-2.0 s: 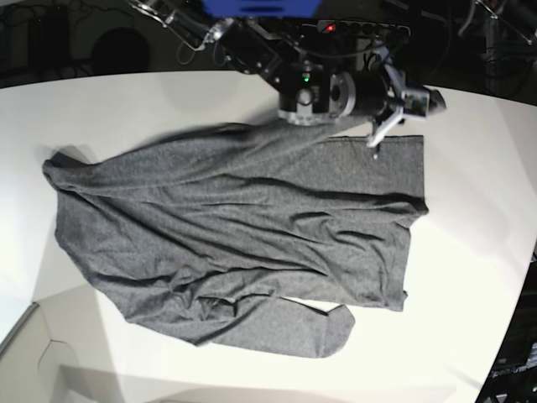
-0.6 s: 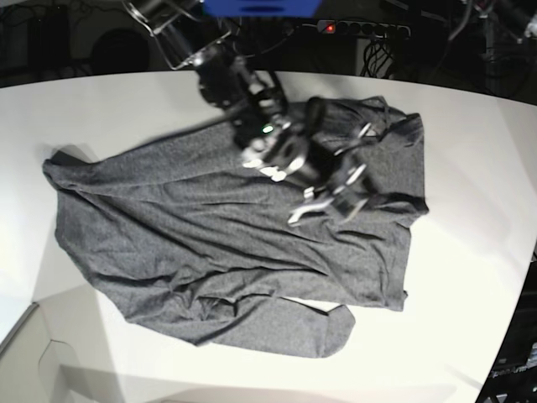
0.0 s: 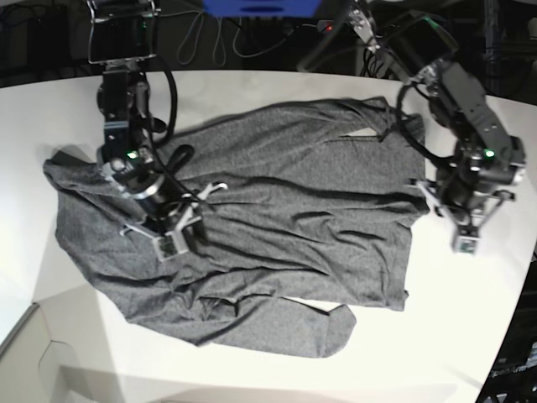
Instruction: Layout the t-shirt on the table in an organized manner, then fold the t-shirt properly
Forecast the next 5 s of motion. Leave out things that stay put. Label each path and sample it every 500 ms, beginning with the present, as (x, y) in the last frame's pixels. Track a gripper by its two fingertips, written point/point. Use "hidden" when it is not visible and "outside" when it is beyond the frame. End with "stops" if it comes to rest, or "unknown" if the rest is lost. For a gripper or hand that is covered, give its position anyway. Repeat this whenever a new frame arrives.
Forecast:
grey long-sleeved t-shirt: (248, 227) (247, 227) (250, 228) (258, 227) (265, 226) (270, 225) (270, 224) (274, 221) (275, 220) (278, 217) (283, 213)
robot's left gripper: (450, 209)/(442, 208) (392, 175)/(392, 174) (422, 182)/(422, 182) (448, 176)/(447, 176) (481, 221)/(481, 221) (402, 280)/(402, 280) (404, 242)/(404, 242) (450, 200)/(450, 200) (454, 191)/(454, 191) (451, 184)/(451, 184) (469, 166)/(469, 166)
robot's right gripper: (209, 240)/(200, 244) (153, 235)/(145, 237) (124, 238)/(115, 239) (120, 241)/(111, 242) (105, 261)/(103, 261) (130, 284)/(129, 284) (147, 285)/(146, 286) (140, 278)/(139, 278) (120, 312)/(119, 312) (139, 314)/(138, 315) (148, 285)/(146, 285)

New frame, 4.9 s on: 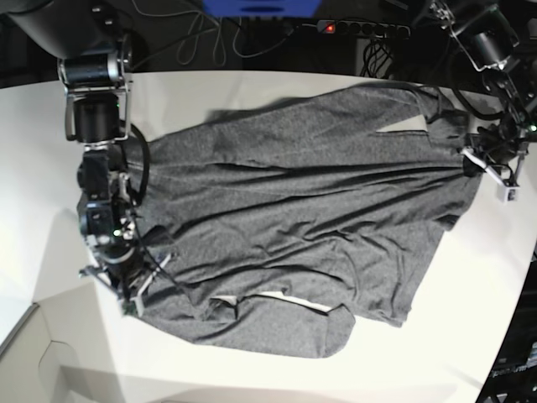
grey long-sleeved t-shirt: (281, 214) (295, 208) (291, 208) (289, 208) (289, 208) (289, 208) (289, 208) (289, 208) (280, 204) (279, 201) (279, 200)
robot's left gripper: (465, 168)/(465, 168) (481, 157)/(481, 157) (481, 157)/(481, 157) (480, 161)/(480, 161) (474, 191)/(473, 191) (420, 308)/(420, 308) (351, 303)/(351, 303) (354, 276)/(354, 276) (363, 274)/(363, 274) (383, 274)/(382, 274) (398, 307)/(398, 307)
robot's right gripper: (144, 293)/(143, 294) (178, 270)/(177, 271) (153, 275)/(152, 275) (131, 289)/(129, 289) (124, 306)/(122, 306) (123, 260)/(122, 260) (152, 197)/(151, 198) (154, 147)/(153, 147) (129, 125)/(127, 126) (123, 132)/(122, 132) (121, 134)/(119, 134)

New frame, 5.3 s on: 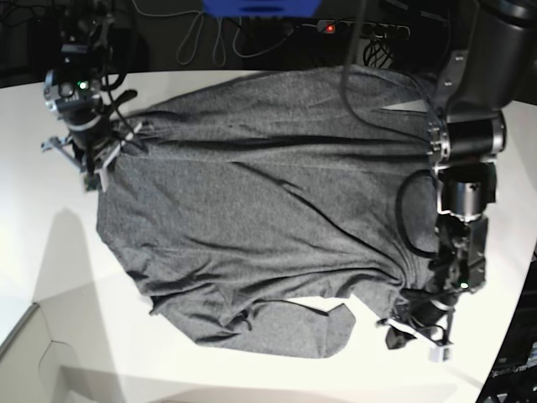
grey long-sleeved t-shirt: (279, 200) (279, 200) (278, 201) (276, 203) (273, 204) (271, 204) (270, 205) (267, 205) (263, 205) (260, 205) (258, 205)
robot's left gripper: (387, 344)/(387, 344) (446, 249)/(446, 249) (464, 220)/(464, 220) (464, 217)/(464, 217) (489, 219)/(489, 219) (519, 166)/(519, 167) (486, 165)/(486, 166) (471, 161)/(471, 161) (447, 186)/(447, 186) (427, 188)/(427, 188) (454, 207)/(450, 208)
robot's right gripper: (112, 163)/(110, 163) (131, 235)/(129, 236) (139, 265)/(138, 265) (112, 276)/(111, 276) (101, 300)/(99, 300) (99, 224)/(97, 224) (105, 217)/(104, 218) (81, 233)/(79, 233) (105, 190)/(104, 190) (89, 191)/(87, 191) (74, 215)/(73, 215)

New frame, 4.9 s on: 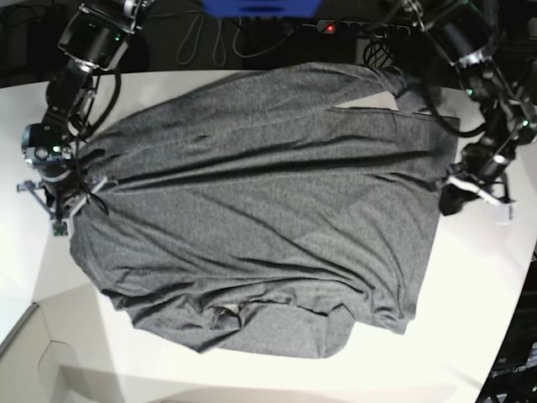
robot's left gripper: (442, 211)/(442, 211) (448, 155)/(427, 153) (454, 101)/(421, 97) (437, 95)/(403, 90) (419, 96)/(407, 94) (449, 124)/(448, 124) (455, 113)/(454, 113) (455, 112)/(455, 112) (461, 114)/(460, 114) (461, 115)/(460, 115) (461, 120)/(460, 120)
robot's right gripper: (78, 207)/(76, 207) (78, 174)/(76, 174) (87, 140)/(77, 143) (82, 134)/(72, 136) (82, 134)/(72, 136) (82, 134)/(71, 136) (82, 133)/(72, 135) (132, 114)/(108, 122) (156, 101)/(129, 113) (161, 112)/(134, 124) (152, 117)/(150, 117)

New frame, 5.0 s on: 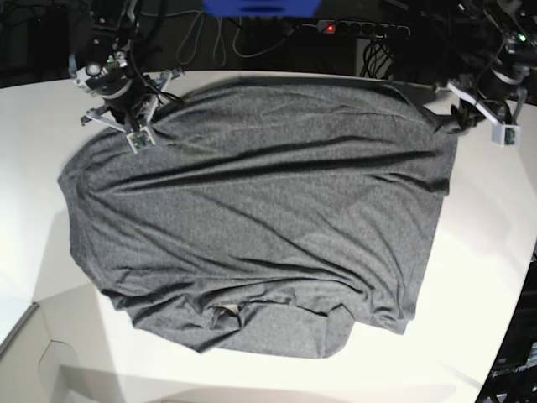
grey long-sleeved t-shirt: (258, 207) (255, 213) (255, 215) stops
robot's left gripper: (461, 122)/(461, 122) (473, 151)/(473, 151) (475, 157)/(474, 157) (465, 126)/(465, 126) (462, 121)/(461, 121) (484, 114)/(483, 114) (464, 111)/(463, 111) (465, 109)/(457, 110) (469, 106)/(450, 108) (458, 98)/(427, 102) (445, 93)/(413, 100)
robot's right gripper: (151, 117)/(149, 118) (131, 131)/(129, 131) (128, 151)/(127, 151) (132, 166)/(130, 166) (132, 166)/(131, 166) (138, 167)/(136, 168) (146, 168)/(145, 168) (136, 170)/(134, 170) (128, 170)/(126, 171) stops

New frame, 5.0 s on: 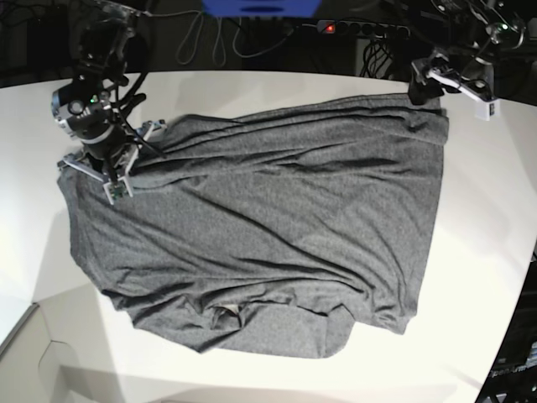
robot's left gripper: (445, 93)/(413, 100) (447, 104)/(414, 112) (449, 97)/(416, 105) (445, 107)/(413, 116) (442, 111)/(411, 120) (432, 111)/(418, 116) (420, 122)/(419, 122) (443, 131)/(441, 131) (458, 140)/(456, 141) (458, 147)/(456, 147) (460, 147)/(458, 147)
robot's right gripper: (129, 170)/(127, 171) (129, 166)/(127, 167) (129, 166)/(127, 167) (129, 166)/(127, 167) (129, 166)/(127, 167) (128, 166)/(127, 166) (128, 165)/(126, 166) (135, 153)/(120, 159) (142, 142)/(112, 153) (193, 107)/(161, 119) (218, 101)/(188, 111)

